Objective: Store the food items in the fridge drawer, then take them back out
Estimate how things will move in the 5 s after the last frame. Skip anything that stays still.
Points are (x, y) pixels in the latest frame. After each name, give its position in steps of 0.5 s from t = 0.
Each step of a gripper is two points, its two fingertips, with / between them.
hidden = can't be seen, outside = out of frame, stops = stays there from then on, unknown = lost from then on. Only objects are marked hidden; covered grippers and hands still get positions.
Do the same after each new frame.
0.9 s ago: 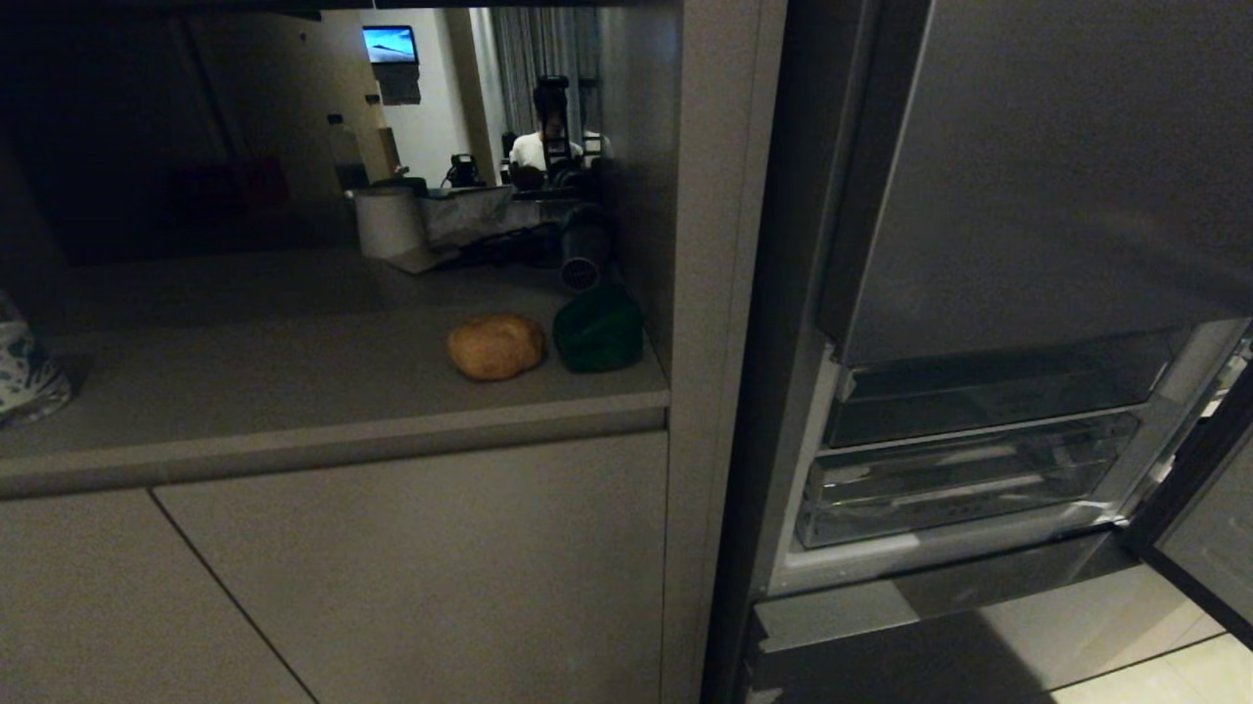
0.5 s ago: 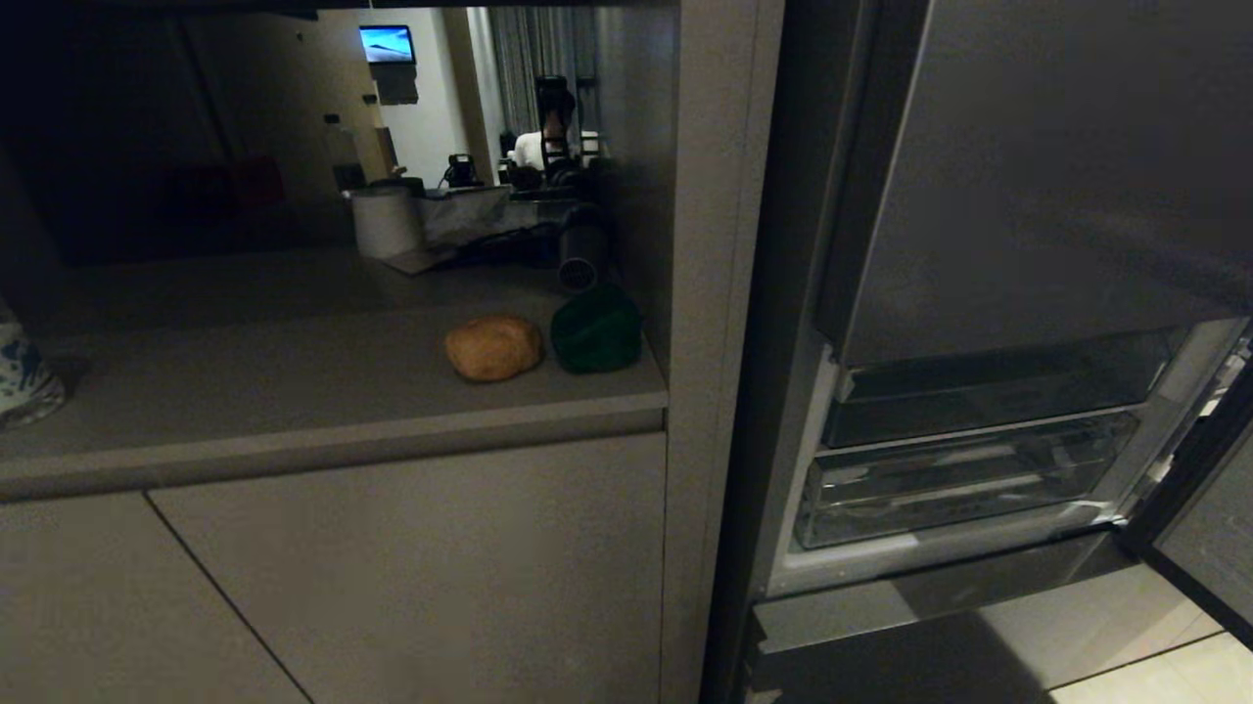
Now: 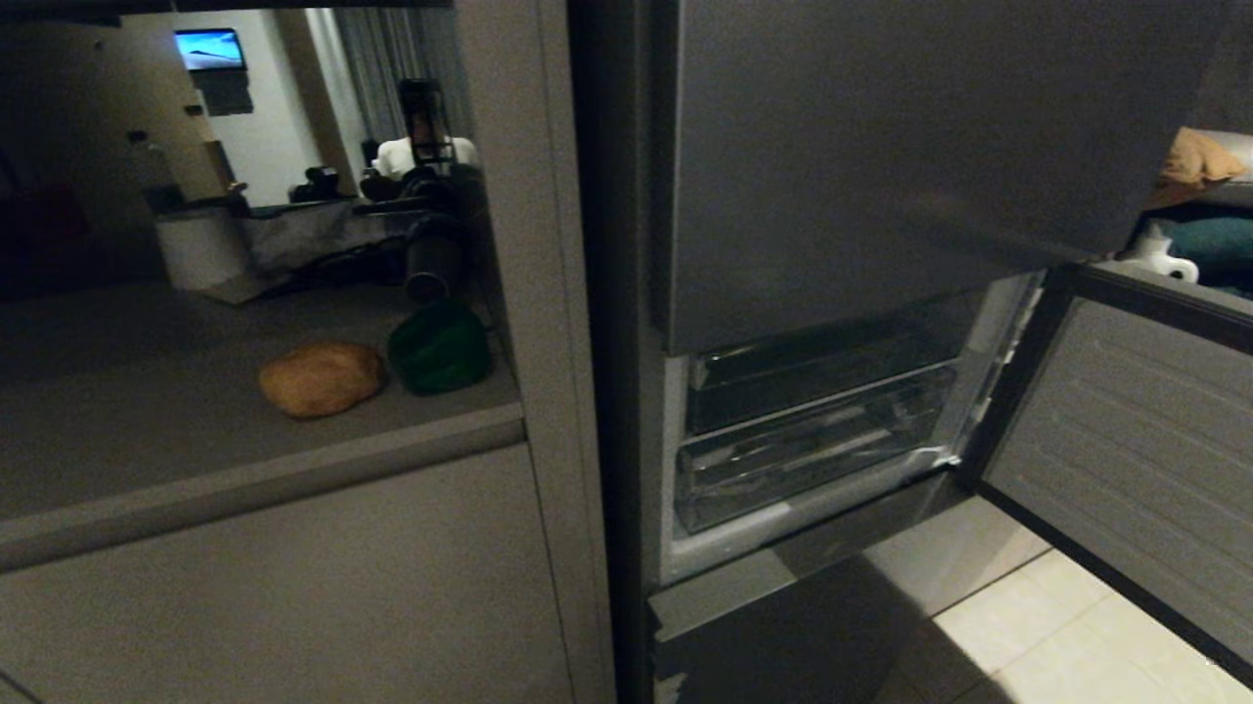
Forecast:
gray middle fridge door: (1145, 460) (1039, 432) (998, 417) (962, 403) (936, 393) (936, 393) (936, 393) (937, 393) (937, 393) (938, 396) (938, 408)

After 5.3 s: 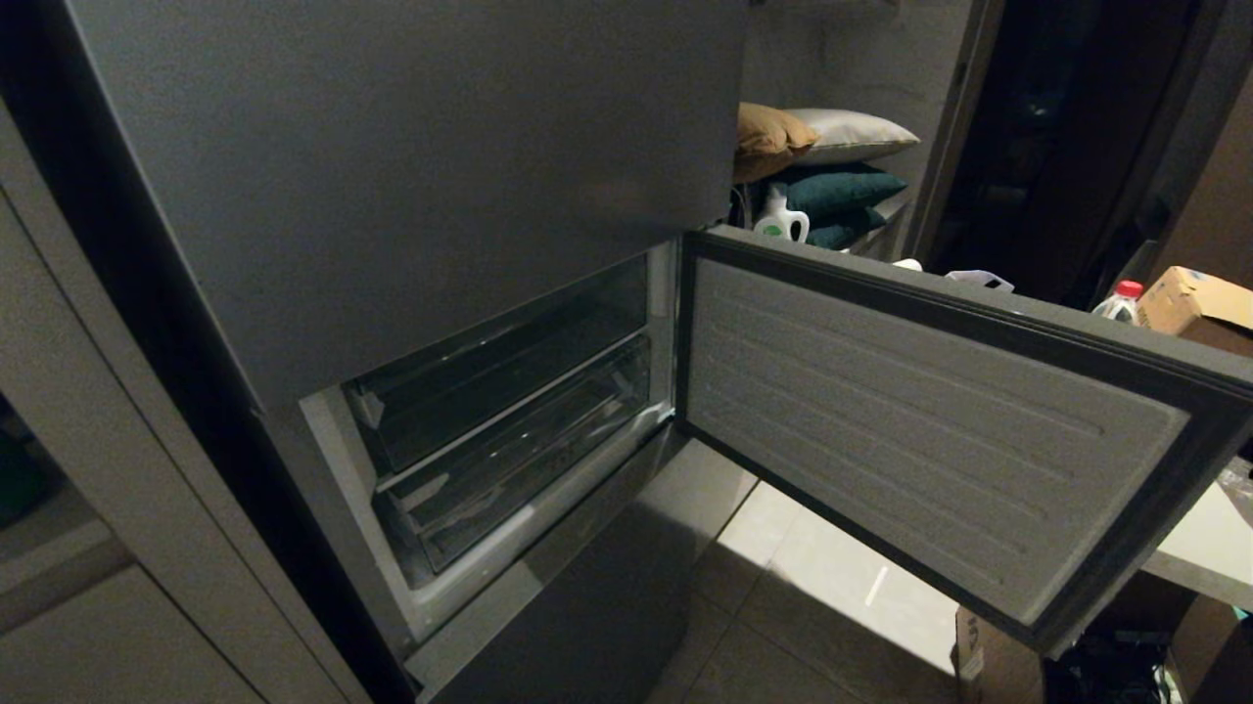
gray middle fridge door: (938, 417) (922, 458) (861, 497) (786, 514) (769, 514) (697, 515) (582, 489) (513, 455) stops
right gripper: outside outside outside (1089, 549)/(1097, 539) (834, 479)/(840, 469) (745, 451)/(750, 442) (635, 397)/(641, 389) (588, 372)/(594, 363) (619, 381)/(624, 372) outside outside

